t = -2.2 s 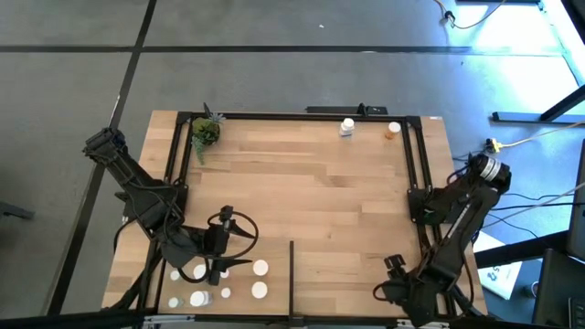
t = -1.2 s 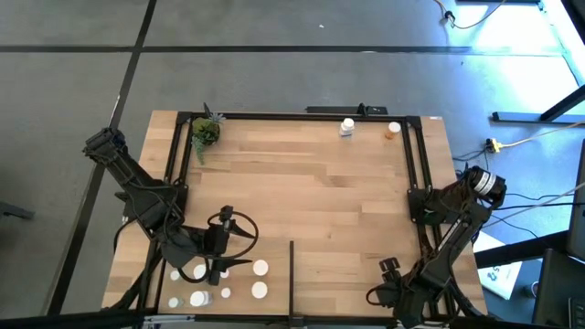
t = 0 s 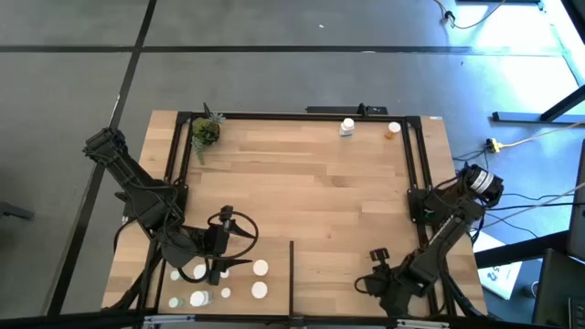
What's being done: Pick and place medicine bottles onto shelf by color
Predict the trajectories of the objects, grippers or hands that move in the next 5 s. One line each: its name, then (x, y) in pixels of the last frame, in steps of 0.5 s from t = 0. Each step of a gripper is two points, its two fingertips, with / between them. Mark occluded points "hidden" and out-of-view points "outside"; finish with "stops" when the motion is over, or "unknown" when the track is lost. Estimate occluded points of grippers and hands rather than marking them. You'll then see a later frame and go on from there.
robot's left gripper: (256, 240)/(252, 261) (256, 239)/(252, 260) (254, 238)/(250, 259) (253, 238)/(250, 259) (253, 222)/(253, 241) (256, 195)/(261, 212) stops
robot's right gripper: (375, 287)/(373, 280) (347, 264)/(344, 257) (323, 220)/(321, 212) (301, 192)/(301, 185) (300, 195)/(301, 189) (298, 194)/(299, 188) (296, 195)/(297, 189) (295, 195)/(296, 188) (295, 195)/(295, 188) (291, 195)/(292, 184) (292, 188)/(293, 176)

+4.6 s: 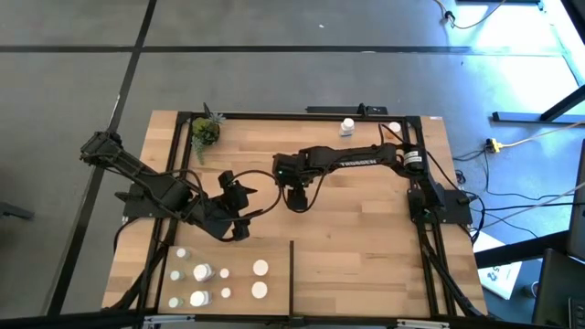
robot's left gripper: (258, 192)/(263, 210) (256, 192)/(261, 209) (250, 184)/(257, 200) (258, 176)/(263, 192) (285, 177)/(287, 193) (296, 181)/(297, 195) (297, 182)/(299, 196) (297, 181)/(299, 195) (296, 184)/(298, 196) stops
robot's right gripper: (291, 195)/(291, 183) (297, 180)/(299, 168) (322, 162)/(326, 149) (345, 166)/(350, 152) (349, 179)/(352, 165) stops

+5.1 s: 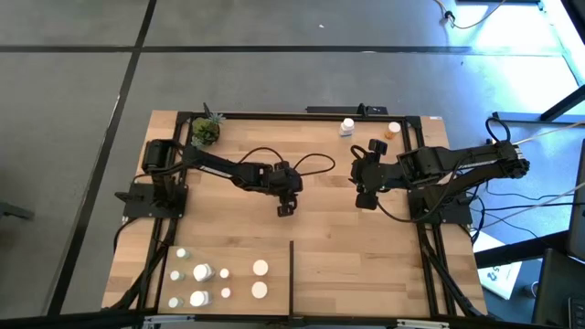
robot's left gripper: (298, 189)/(298, 194) (285, 198)/(285, 203) (254, 220)/(255, 225) (236, 244)/(237, 249) (225, 247)/(226, 253) (225, 249)/(226, 254) (227, 252)/(228, 257) stops
robot's right gripper: (349, 179)/(352, 165) (349, 184)/(351, 170) (343, 207)/(339, 192) (331, 215)/(326, 201) (317, 220)/(311, 206) (311, 228)/(303, 215) stops

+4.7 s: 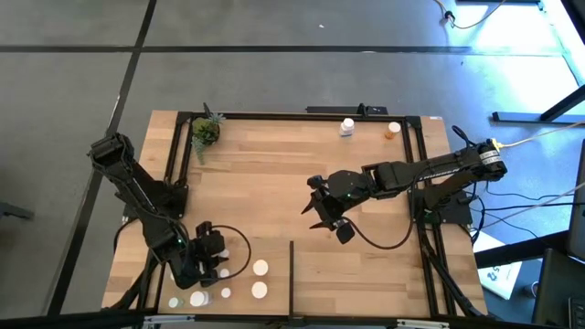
robot's left gripper: (227, 254)/(228, 259) (228, 252)/(229, 258) (229, 252)/(229, 259) (229, 252)/(230, 259) (229, 251)/(230, 260) (230, 250)/(232, 262) (231, 252)/(232, 264) (230, 250)/(230, 263) (205, 238)/(209, 249) (202, 240)/(207, 252) (204, 246)/(207, 258)

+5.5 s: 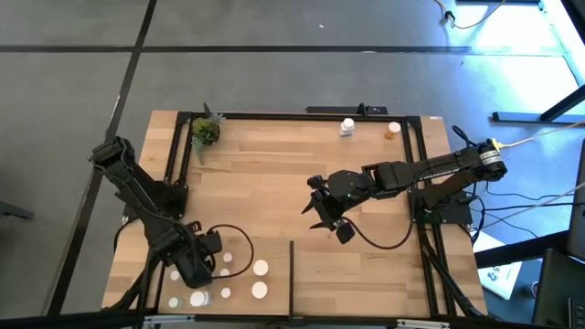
robot's left gripper: (207, 253)/(209, 264) (208, 257)/(209, 269) (212, 242)/(214, 254) (228, 211)/(231, 223) (236, 190)/(241, 201) (238, 177)/(243, 188) (239, 173)/(245, 183) stops
robot's right gripper: (310, 228)/(302, 214) (310, 228)/(302, 214) (310, 228)/(302, 214) (310, 228)/(302, 214) (309, 227)/(302, 213) (321, 168)/(320, 155) (343, 136)/(348, 126) (343, 129)/(348, 121) (344, 121)/(351, 114) (345, 124)/(352, 117) (345, 127)/(352, 119)

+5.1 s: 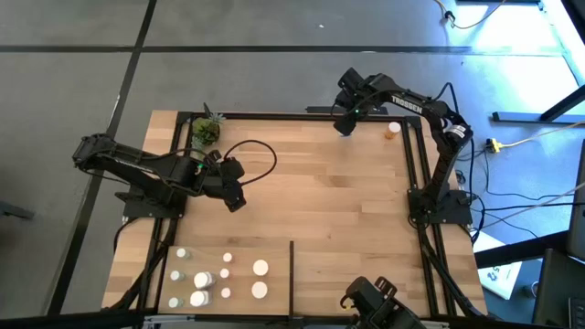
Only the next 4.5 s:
white labelled medicine bottle: (346, 128) (346, 128) (346, 128) (346, 128) (346, 128) (345, 129) hidden hidden hidden (270, 162)
robot's left gripper: (239, 173)/(245, 183) (239, 173)/(245, 183) (239, 173)/(244, 183) (239, 173)/(244, 183) (239, 173)/(244, 183) (239, 173)/(244, 183) (238, 173)/(244, 183) (235, 172)/(240, 183) (230, 175)/(235, 186) (222, 172)/(226, 183)
robot's right gripper: (345, 126)/(351, 119) (345, 126)/(352, 118) (342, 127)/(351, 119) (344, 126)/(352, 117) (343, 128)/(351, 120) (344, 127)/(351, 121) (335, 134)/(341, 128) (309, 140)/(315, 132) (285, 150)/(290, 142) (272, 164)/(277, 155)

